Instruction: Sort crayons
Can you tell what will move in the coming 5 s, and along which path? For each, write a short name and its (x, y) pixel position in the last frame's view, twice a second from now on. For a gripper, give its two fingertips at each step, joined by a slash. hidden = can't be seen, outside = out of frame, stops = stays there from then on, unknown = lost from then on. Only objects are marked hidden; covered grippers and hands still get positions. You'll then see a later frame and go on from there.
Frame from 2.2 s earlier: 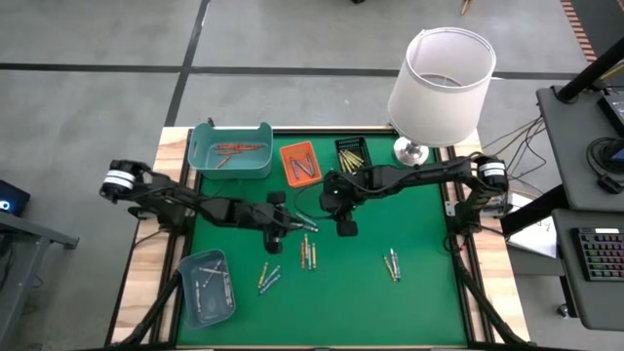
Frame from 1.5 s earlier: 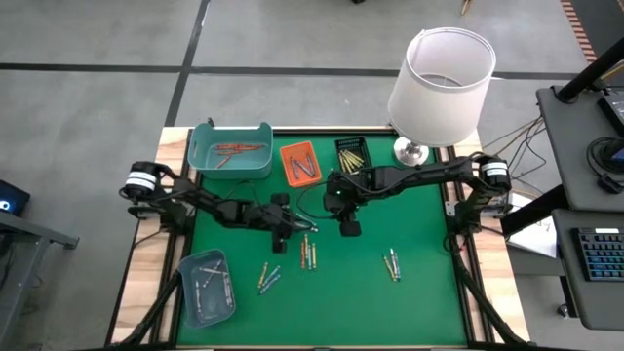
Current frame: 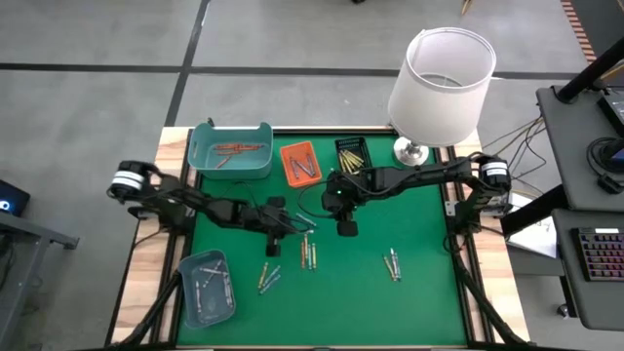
white crayon: (302, 230) (273, 249) hidden hidden hidden (206, 290) stops
robot's left gripper: (296, 232)/(296, 232) (266, 248)/(266, 248) (208, 279)/(208, 279) (195, 281)/(197, 285) (246, 257)/(248, 263) (265, 246)/(265, 252) (278, 228)/(278, 234) (278, 225)/(278, 230) (278, 216)/(278, 222) stops
robot's right gripper: (328, 218)/(327, 212) (327, 218)/(326, 213) (328, 219)/(327, 214) (333, 233)/(332, 229) (357, 240)/(358, 237) (380, 240)/(381, 237) (348, 219)/(350, 216) (311, 214)/(313, 209) (307, 218)/(310, 209) (302, 221)/(304, 214) (303, 219)/(303, 219)

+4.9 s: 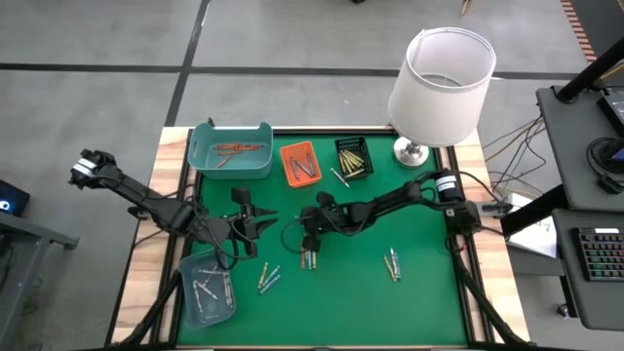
blue crayon: (305, 219) hidden hidden hidden hidden hidden (302, 168) stops
robot's left gripper: (278, 212)/(278, 218) (269, 206)/(270, 211) (258, 193)/(259, 199) (261, 195)/(262, 201) (264, 199)/(266, 204) (273, 206)/(275, 211) (273, 225)/(276, 229) (270, 254)/(273, 257) (265, 264)/(269, 268) stops
robot's right gripper: (303, 220)/(303, 218) (295, 203)/(295, 202) (296, 155)/(296, 155) (297, 156)/(297, 155) (296, 158)/(299, 154) (298, 158)/(303, 151) (324, 184)/(326, 177) (348, 214)/(348, 206) (350, 231)/(350, 223) stops

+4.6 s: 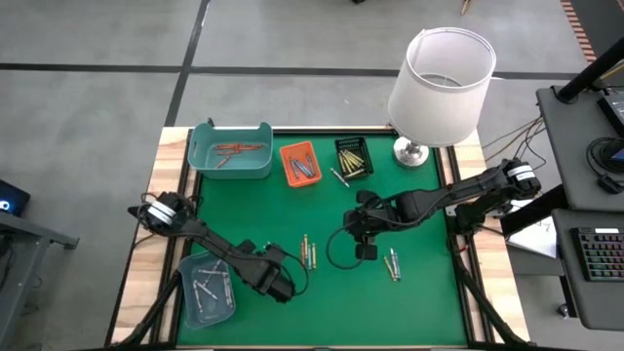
yellow crayon: hidden hidden hidden hidden (303, 225) hidden hidden hidden hidden hidden (348, 157)
robot's left gripper: (263, 263)/(267, 268) (265, 261)/(268, 265) (272, 257)/(272, 257) (291, 231)/(291, 231) (304, 227)/(304, 227) (303, 219)/(303, 219) (307, 217)/(307, 217) (295, 206)/(297, 215) (280, 186)/(285, 194) stops
robot's right gripper: (349, 233)/(349, 225) (349, 233)/(349, 225) (350, 233)/(350, 226) (334, 238)/(334, 230) (314, 241)/(312, 232) (307, 223)/(307, 214) (307, 219)/(307, 218) (318, 177)/(318, 177) (357, 152)/(357, 152) (353, 149)/(356, 148) (352, 149)/(355, 147)

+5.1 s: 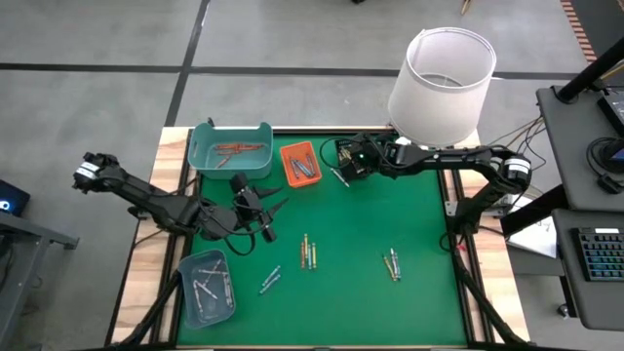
robot's right gripper: (352, 149)/(355, 147) (352, 149)/(355, 147) (335, 164)/(338, 162) (346, 188)/(347, 186) (377, 228)/(379, 226) (390, 252)/(392, 250) (379, 267)/(384, 262) (380, 265)/(386, 259) (377, 266)/(382, 260) (372, 266)/(374, 263) (369, 264)/(370, 263)

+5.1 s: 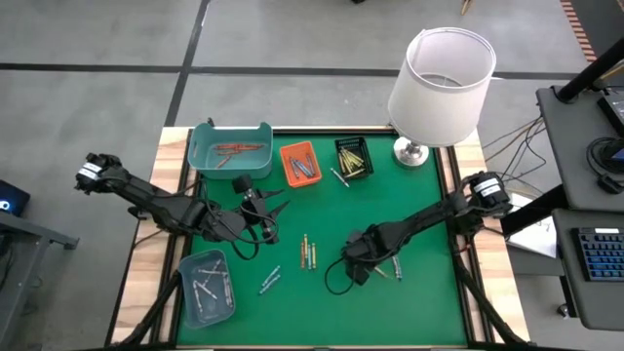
yellow crayon: (377, 269) (362, 255) hidden hidden hidden hidden hidden hidden hidden hidden hidden
robot's left gripper: (284, 191)/(288, 200) (284, 191)/(288, 200) (283, 193)/(287, 202) (272, 186)/(276, 196) (273, 187)/(276, 197) (273, 188)/(276, 197) (268, 174)/(273, 182) (262, 155)/(268, 163) (260, 149)/(266, 157) (261, 151)/(267, 158) (270, 165)/(274, 172)
robot's right gripper: (365, 263)/(366, 262) (348, 251)/(348, 250) (308, 229)/(308, 228) (291, 190)/(291, 189) (292, 177)/(293, 176) (293, 176)/(293, 175) (301, 153)/(301, 152) (320, 132)/(321, 131) (355, 145)/(356, 144) (347, 149)/(350, 147) (335, 151)/(341, 146)

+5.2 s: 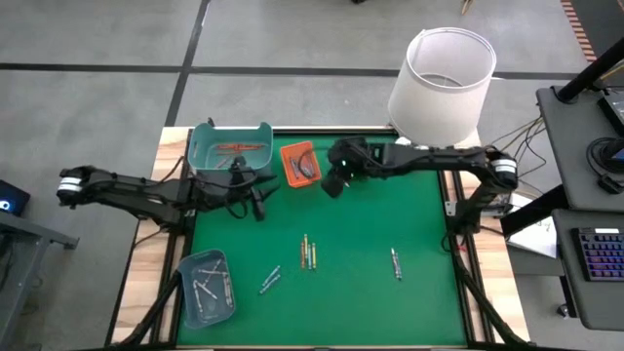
robot's left gripper: (277, 176)/(280, 183) (286, 217)/(289, 224) (282, 256)/(286, 263) (280, 263)/(285, 271) (278, 258)/(285, 268) (274, 255)/(280, 264) (273, 255)/(278, 263) (270, 254)/(275, 261) (270, 253)/(272, 256) (275, 241)/(275, 241) (276, 267)/(276, 267)
robot's right gripper: (328, 171)/(333, 164) (337, 228)/(339, 219) (354, 252)/(356, 243) (367, 272)/(368, 264) (364, 277)/(365, 268) (363, 277)/(365, 268) (363, 277)/(364, 268) (362, 278)/(363, 270) (361, 279)/(362, 271) (359, 281)/(359, 273) (356, 284)/(356, 275)

